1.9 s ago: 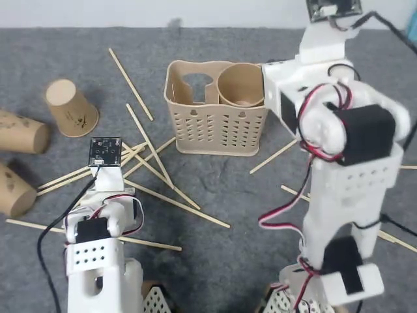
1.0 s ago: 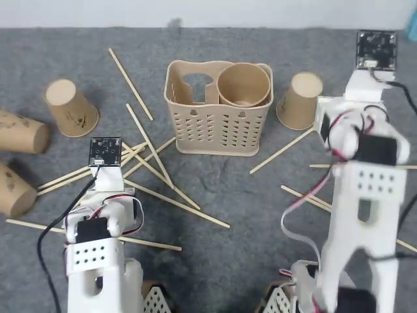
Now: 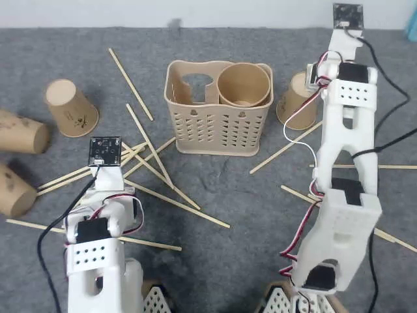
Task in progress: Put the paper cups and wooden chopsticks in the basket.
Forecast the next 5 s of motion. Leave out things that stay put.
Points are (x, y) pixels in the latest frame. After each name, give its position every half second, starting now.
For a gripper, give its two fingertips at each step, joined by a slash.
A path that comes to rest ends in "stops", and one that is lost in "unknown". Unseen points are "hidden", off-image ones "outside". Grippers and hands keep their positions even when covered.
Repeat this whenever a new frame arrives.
brown paper cup: (300, 101) (320, 104) (342, 117) (351, 122) (365, 128) hidden hidden hidden hidden hidden hidden
right gripper: (324, 90)/(332, 91) (358, 98)/(365, 100) (391, 112)/(397, 115) (361, 104)/(367, 106) (353, 106)/(359, 108) outside outside outside outside outside outside

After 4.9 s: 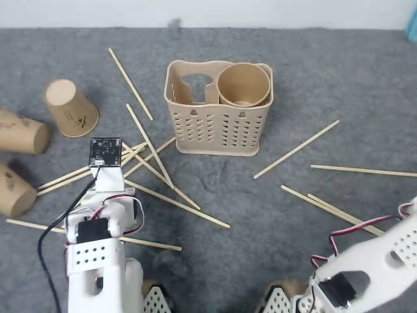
brown paper cup: hidden hidden hidden hidden hidden hidden (349, 140) (289, 61) (272, 58) (258, 58) (252, 67)
right gripper: outside outside outside outside outside outside (339, 157)/(350, 125) (281, 85)/(291, 52) (263, 80)/(275, 51) (247, 75)/(262, 52) (244, 74)/(258, 55)

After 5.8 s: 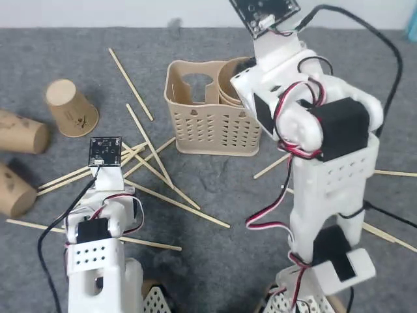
brown paper cup: (8, 189) (8, 189) (8, 189) (8, 189) (8, 189) (8, 189) (8, 189) hidden (8, 189) (8, 189) (23, 200)
left gripper: (112, 189)/(107, 189) (112, 189)/(107, 189) (112, 189)/(107, 189) (112, 189)/(107, 189) (112, 189)/(107, 189) (106, 190)/(101, 190) (66, 194)/(61, 196) (8, 194)/(3, 198) outside outside (9, 185)/(3, 190)
right gripper: (238, 72)/(251, 61) (249, 90)/(262, 83) (254, 86)/(262, 83) (246, 87)/(252, 86) (251, 80)/(258, 78) (289, 157)/(296, 155) (308, 196)/(314, 196) (302, 202)/(308, 201) stops

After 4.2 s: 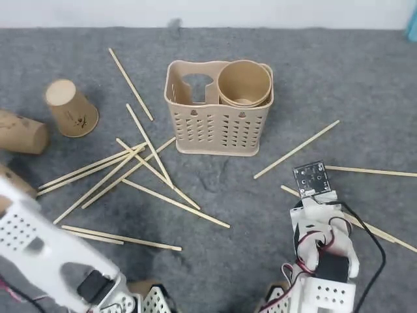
brown paper cup: (8, 189) (8, 189) (33, 207) (96, 236) (109, 237) (114, 238) (114, 239) (114, 240) hidden hidden hidden
wooden chopstick: (121, 238) (121, 238) (121, 238) (126, 239) (126, 239) (126, 239) (126, 239) (126, 239) (127, 237) (127, 234) (127, 232)
wooden chopstick: (65, 231) (65, 231) (65, 242) (65, 245) stops
left gripper: outside outside (9, 185)/(3, 190) (61, 217)/(55, 219) (76, 221)/(63, 227) (88, 225)/(71, 236) (98, 228)/(78, 243) (108, 232)/(85, 251) outside outside outside

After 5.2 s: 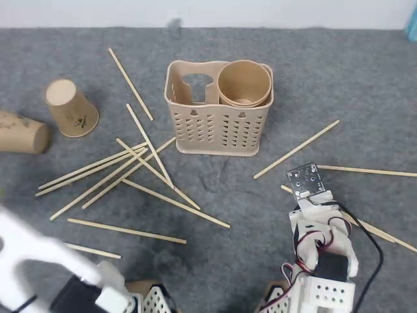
brown paper cup: hidden hidden hidden hidden hidden hidden hidden hidden (57, 89) (162, 63) (224, 56)
left gripper: outside outside outside outside outside outside outside outside (73, 78)/(66, 115) (182, 63)/(164, 89) (244, 60)/(220, 81)

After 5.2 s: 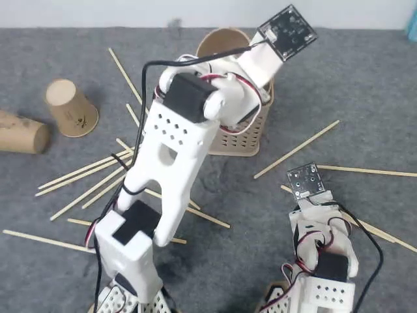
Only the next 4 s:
brown paper cup: (231, 59) (233, 59) (237, 66) (241, 73) (245, 80) stops
left gripper: (250, 64)/(225, 85) (251, 66)/(227, 87) (245, 67)/(226, 82) (238, 68)/(225, 77) (231, 70)/(224, 72) (216, 62)/(209, 64) (201, 55)/(195, 57) (83, 42)/(77, 44) outside

